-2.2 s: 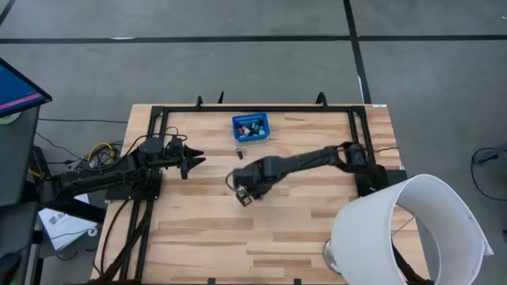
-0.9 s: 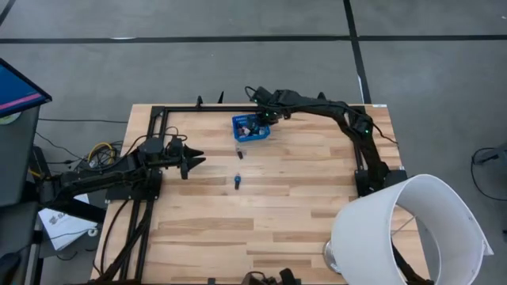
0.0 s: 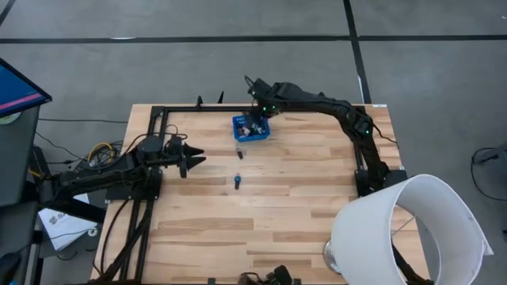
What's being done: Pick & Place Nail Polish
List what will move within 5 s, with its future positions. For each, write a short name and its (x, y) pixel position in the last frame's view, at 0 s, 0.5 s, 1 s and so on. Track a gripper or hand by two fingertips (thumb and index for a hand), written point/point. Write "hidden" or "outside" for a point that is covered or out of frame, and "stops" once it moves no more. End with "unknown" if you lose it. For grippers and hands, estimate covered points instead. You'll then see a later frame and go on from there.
blue nail polish bottle: (237, 181) (237, 181) (237, 181) hidden hidden hidden hidden (235, 156) (233, 135) (238, 129) hidden
robot's left gripper: (204, 152)/(206, 158) (214, 154)/(218, 159) (230, 172)/(236, 178) (232, 177)/(238, 183) (233, 179)/(239, 185) (231, 181)/(234, 185) (231, 182)/(232, 183) (232, 150)/(233, 151) (233, 129)/(235, 130) (236, 124)/(237, 125) (240, 127)/(242, 128)
robot's right gripper: (253, 119)/(262, 116) (262, 93)/(273, 88) (295, 92)/(308, 87) (295, 101)/(308, 95) (296, 105)/(308, 99) (296, 107)/(309, 100) (295, 115)/(307, 107) (322, 113)/(329, 108) (351, 123)/(351, 123) (342, 155)/(342, 155) (336, 164)/(336, 164)

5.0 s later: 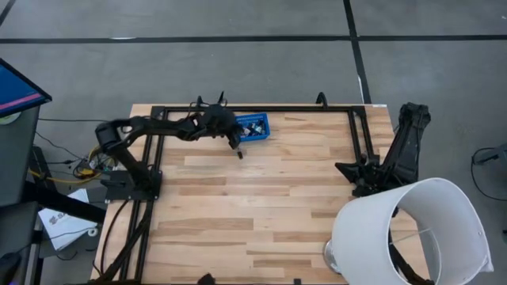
robot's left gripper: (240, 127)/(242, 128) (239, 122)/(241, 125) (239, 118)/(243, 126) (245, 152)/(242, 164) (245, 154)/(241, 165) (241, 156)/(237, 166) (238, 151)/(238, 163) (229, 147)/(233, 156) (234, 144)/(241, 152) (236, 147)/(243, 154) (233, 157)/(237, 160)

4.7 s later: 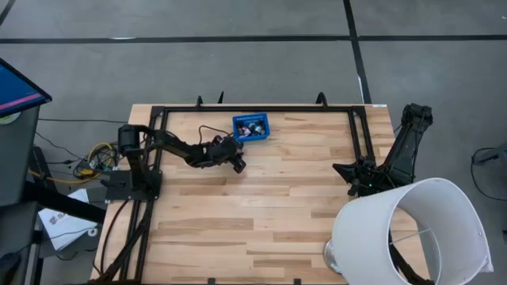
pale nail polish bottle with black cap: (239, 148) (239, 159) (237, 150) (236, 135) (237, 127) stops
robot's left gripper: (236, 150)/(241, 156) (232, 162)/(235, 166) (234, 143)/(236, 147) (231, 127)/(234, 131) (241, 124)/(244, 128) (238, 124)/(242, 130) (234, 111)/(238, 116) (192, 114)/(192, 114) (192, 134)/(192, 134) (199, 152)/(199, 152) (200, 169)/(200, 169)

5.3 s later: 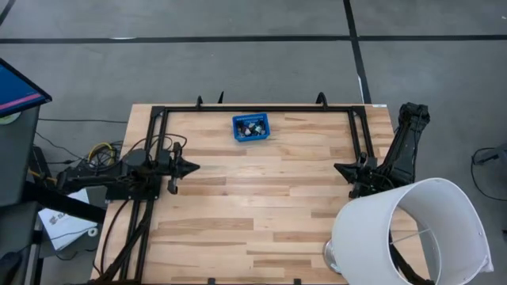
human hand: outside outside outside (2, 265)/(17, 268) (2, 262)/(19, 263) (2, 258)/(21, 258) stops

